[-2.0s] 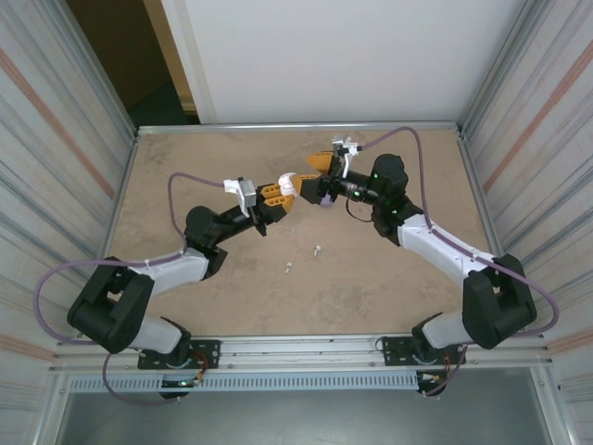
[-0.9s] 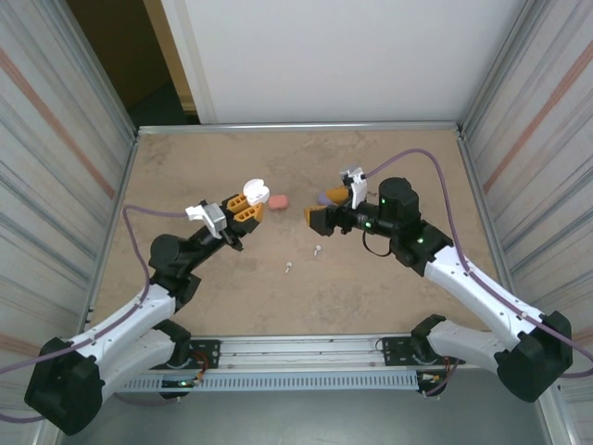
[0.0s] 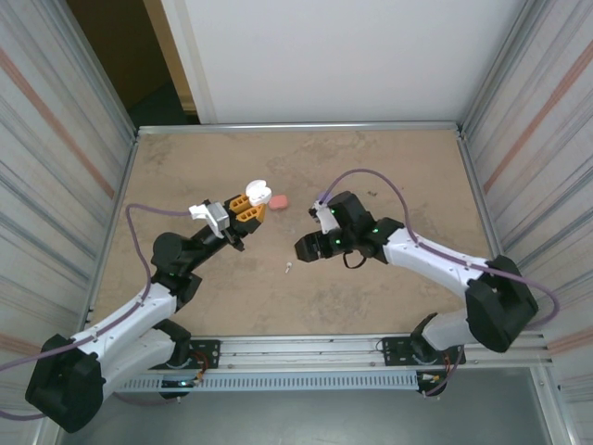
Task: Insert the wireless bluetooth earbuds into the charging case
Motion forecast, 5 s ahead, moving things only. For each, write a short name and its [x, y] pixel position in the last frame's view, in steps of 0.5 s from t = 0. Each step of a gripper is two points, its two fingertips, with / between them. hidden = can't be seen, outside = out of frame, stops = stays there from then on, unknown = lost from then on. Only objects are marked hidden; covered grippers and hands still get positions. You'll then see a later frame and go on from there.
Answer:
robot's right gripper: [296, 251]/[312, 245] [278, 266]/[296, 258] [279, 268]/[295, 259] [286, 270]/[300, 261] [291, 272]/[304, 263] [284, 263]/[296, 255] [282, 266]/[293, 258] [285, 268]/[293, 262] [286, 267]/[292, 263] [288, 258]/[293, 256] [286, 262]/[293, 258]

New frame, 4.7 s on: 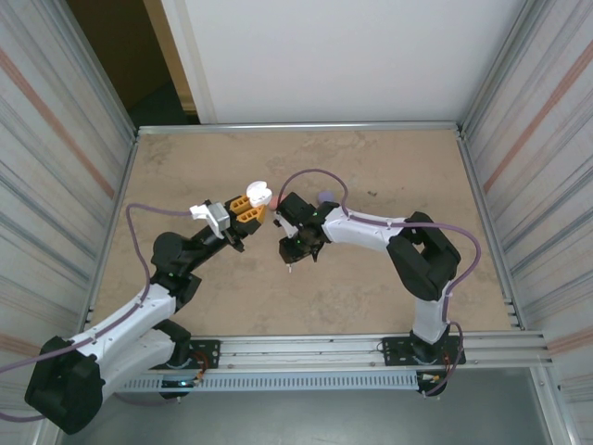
white charging case: [259, 194] [259, 194] [259, 194] [260, 194] [262, 194] [273, 193] [284, 193] stops
white earbud: [289, 267] [289, 267] [289, 267] hidden hidden hidden [302, 190] [289, 191] [283, 193] stops
robot's left gripper: [260, 201]/[264, 206] [260, 201]/[264, 206] [260, 201]/[264, 206] [260, 201]/[264, 206] [263, 201]/[267, 206] [276, 199]/[279, 204] [283, 200]/[286, 205] stops
robot's right gripper: [287, 256]/[294, 253] [286, 265]/[293, 261] [286, 265]/[291, 262] [287, 263]/[290, 261] [301, 229]/[304, 227] [313, 204]/[317, 200] [302, 183]/[305, 178] [283, 191]/[286, 185] stops

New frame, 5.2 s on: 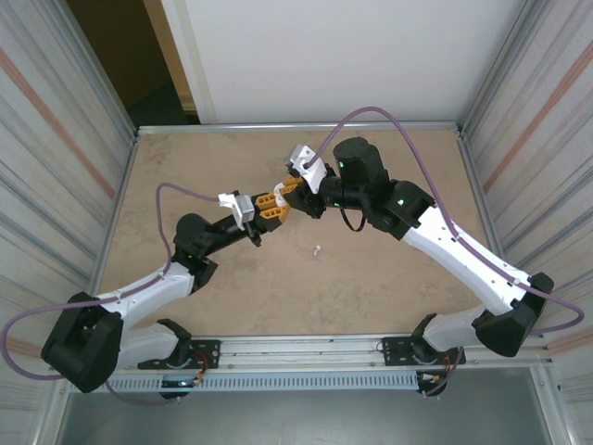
robot's right gripper: [282, 191]/[284, 185] [279, 196]/[285, 184] [285, 192]/[298, 173] [306, 186]/[330, 165] [327, 189]/[357, 172] [353, 193]/[384, 189] [341, 208]/[369, 207] [331, 222]/[357, 223] [319, 229]/[341, 230] [308, 235]/[326, 234] [310, 244]/[323, 242]

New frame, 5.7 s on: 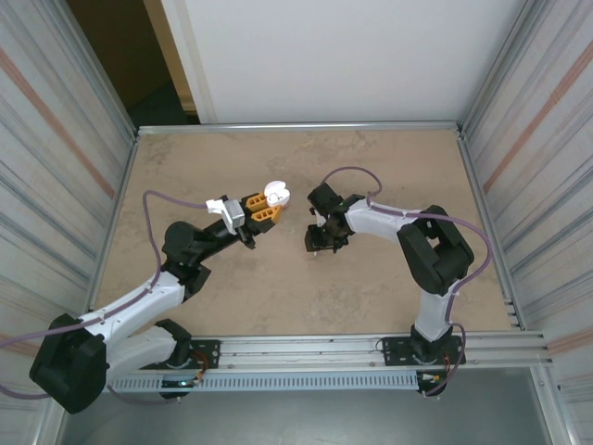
white charging case: [277, 194] [277, 194] [277, 194] [278, 193] [281, 193] [285, 193] stops
white earbud: [273, 197] [273, 197] [273, 197] [274, 197] [277, 196] [282, 196] stops
robot's left gripper: [277, 201]/[280, 207] [277, 201]/[280, 207] [277, 201]/[280, 207] [277, 200]/[280, 206] [281, 199]/[284, 205] [286, 201]/[289, 206] stops
robot's right gripper: [311, 247]/[322, 246] [312, 248]/[319, 247] [313, 249]/[318, 248] [313, 244]/[318, 243] [313, 223]/[318, 222] [313, 201]/[318, 200] [305, 184]/[310, 182] [296, 181]/[301, 179] stops

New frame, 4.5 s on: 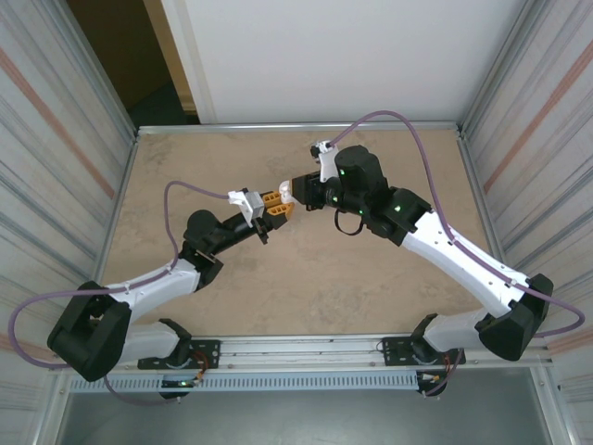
robot's right gripper: [292, 182]/[297, 180] [294, 182]/[298, 180] [292, 185]/[298, 183] [289, 187]/[302, 182] [302, 183]/[323, 175] [318, 185]/[345, 177] [337, 190]/[356, 186] [317, 196]/[327, 185] [304, 199]/[312, 185] [297, 200]/[305, 185] [296, 200]/[303, 185]

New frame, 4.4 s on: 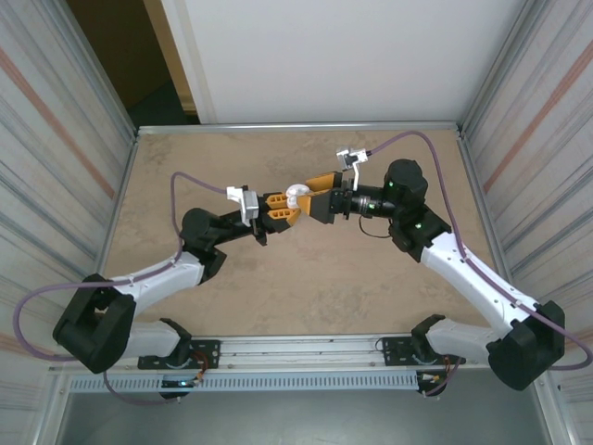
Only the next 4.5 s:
white charging case: [297, 197] [299, 196] [301, 195] [302, 196] [302, 195] [298, 194] [294, 194] [294, 201] [301, 217] [308, 228]
robot's left gripper: [298, 204]/[299, 210] [299, 203]/[300, 209] [300, 202]/[302, 208] [301, 200]/[303, 206] [302, 199]/[303, 205] [300, 197]/[302, 203] [291, 196]/[294, 202] [292, 206]/[295, 211] [299, 220]/[301, 223] [307, 231]/[310, 234]
robot's right gripper: [299, 199]/[306, 184] [297, 200]/[303, 185] [296, 200]/[301, 184] [296, 200]/[301, 182] [299, 202]/[304, 181] [313, 180]/[329, 161] [314, 178]/[335, 165] [316, 178]/[342, 166] [328, 178]/[356, 167] [338, 176]/[366, 167]

